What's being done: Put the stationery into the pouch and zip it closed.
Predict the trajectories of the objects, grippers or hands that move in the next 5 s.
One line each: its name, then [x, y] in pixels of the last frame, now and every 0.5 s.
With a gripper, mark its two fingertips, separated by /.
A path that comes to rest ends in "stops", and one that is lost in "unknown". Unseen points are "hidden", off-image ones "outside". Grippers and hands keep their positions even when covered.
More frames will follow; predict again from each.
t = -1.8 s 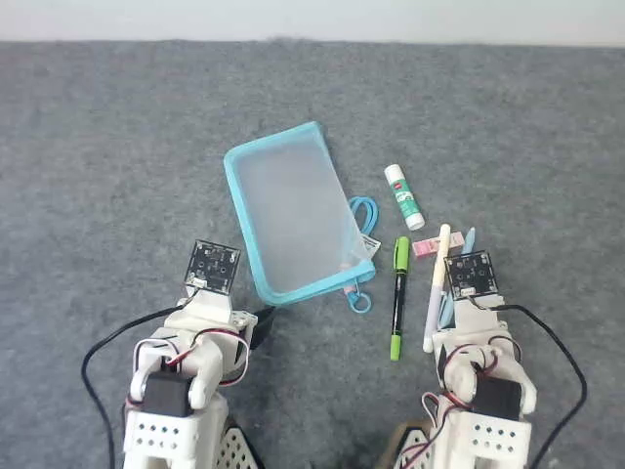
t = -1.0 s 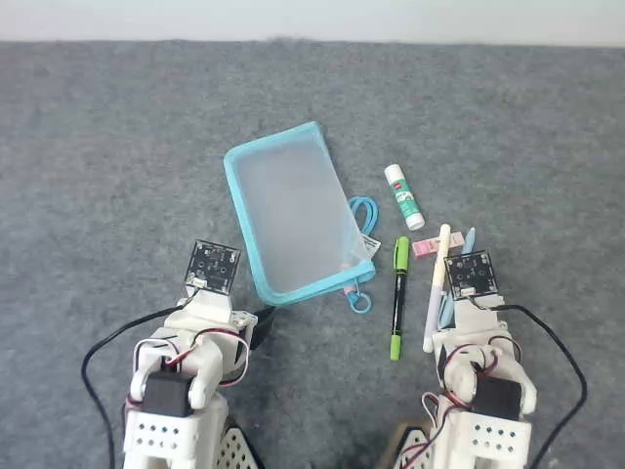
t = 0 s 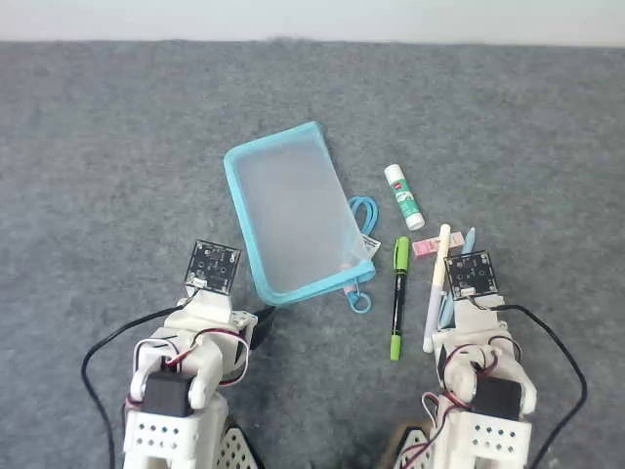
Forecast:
translucent zip pouch with blue trim: [296, 214] [296, 214] [296, 214] [296, 214] [296, 214] [296, 214] [296, 214] [296, 214] [298, 215] [300, 204] [298, 195]
left gripper: [209, 298]/[273, 307] [209, 298]/[273, 307] [212, 299]/[277, 309] [217, 300]/[282, 312] [204, 294]/[265, 299] [178, 285]/[233, 277] [168, 281]/[220, 268] stops
right gripper: [457, 311]/[467, 309] [457, 311]/[467, 309] [451, 311]/[461, 308] [444, 311]/[453, 308] [419, 293]/[432, 288] [383, 265]/[401, 256] [359, 264]/[376, 253] [352, 271]/[363, 263] [364, 260]/[372, 256] [383, 222]/[391, 219] [379, 208]/[387, 205]

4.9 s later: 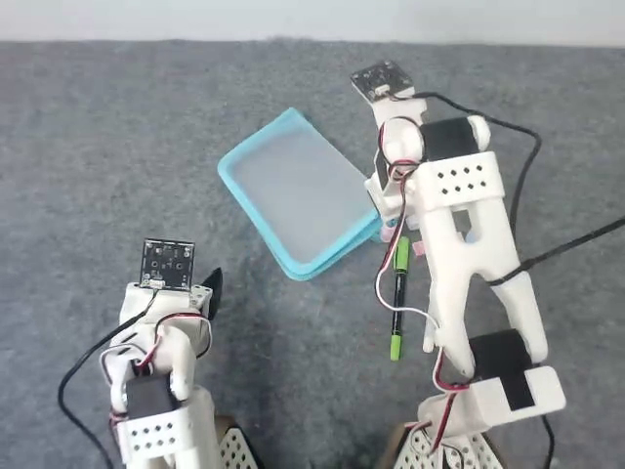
translucent zip pouch with blue trim: [302, 194] [285, 199] [283, 199] [283, 199] [283, 199] [283, 199] [282, 199] [274, 202] stops
right gripper: [386, 203]/[394, 200] [351, 226]/[358, 222] [343, 235]/[362, 225] [343, 221]/[366, 208] [350, 260]/[369, 247] [376, 249]/[385, 245] [367, 260]/[376, 255] [350, 281]/[361, 274] [342, 265]/[361, 254] [345, 259]/[364, 245] [343, 261]/[362, 247]

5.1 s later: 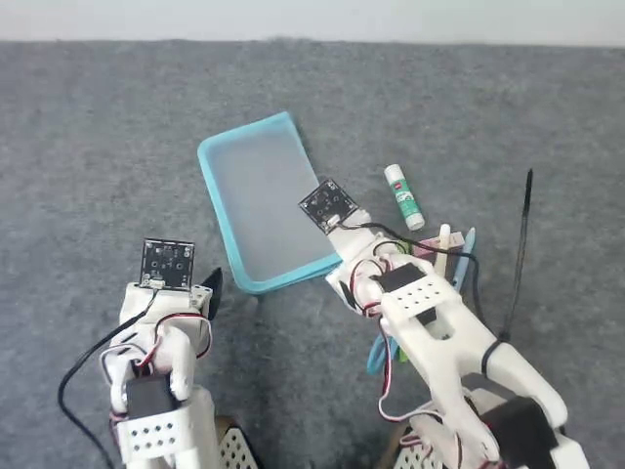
translucent zip pouch with blue trim: [270, 203] [270, 203] [270, 203] [268, 201] [264, 198] [261, 195] stops
left gripper: [168, 281]/[220, 268] [168, 281]/[220, 268] [168, 281]/[220, 268] [168, 281]/[220, 268] [168, 281]/[220, 268] [168, 281]/[220, 268] [168, 281]/[220, 268] [166, 278]/[219, 264] [162, 272]/[216, 259] [158, 266]/[213, 255] [155, 262]/[212, 248]
right gripper: [342, 262]/[361, 247] [347, 261]/[367, 246] [350, 271]/[370, 257] [344, 271]/[361, 258] [334, 266]/[348, 255] [324, 260]/[334, 252] [324, 252]/[336, 241] [332, 228]/[346, 216] [339, 222]/[354, 210] [343, 234]/[358, 222] [339, 257]/[355, 245]

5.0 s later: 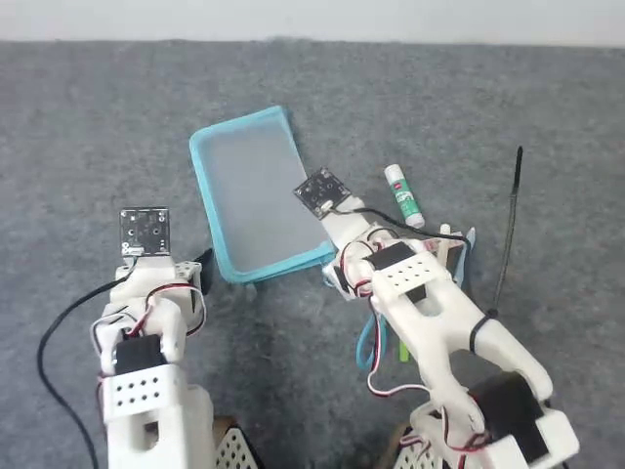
left gripper: [155, 262]/[212, 248] [155, 262]/[212, 248] [173, 259]/[234, 252] [192, 256]/[256, 256] [201, 253]/[269, 256] [177, 250]/[248, 244] [169, 250]/[239, 241] stops
right gripper: [339, 257]/[355, 245] [325, 292]/[335, 283] [328, 277]/[340, 268] [331, 263]/[345, 252] [334, 252]/[348, 241] [332, 259]/[347, 247] [320, 280]/[332, 268] [308, 289]/[317, 281] [311, 283]/[320, 276] [315, 280]/[323, 274] [318, 277]/[326, 271]

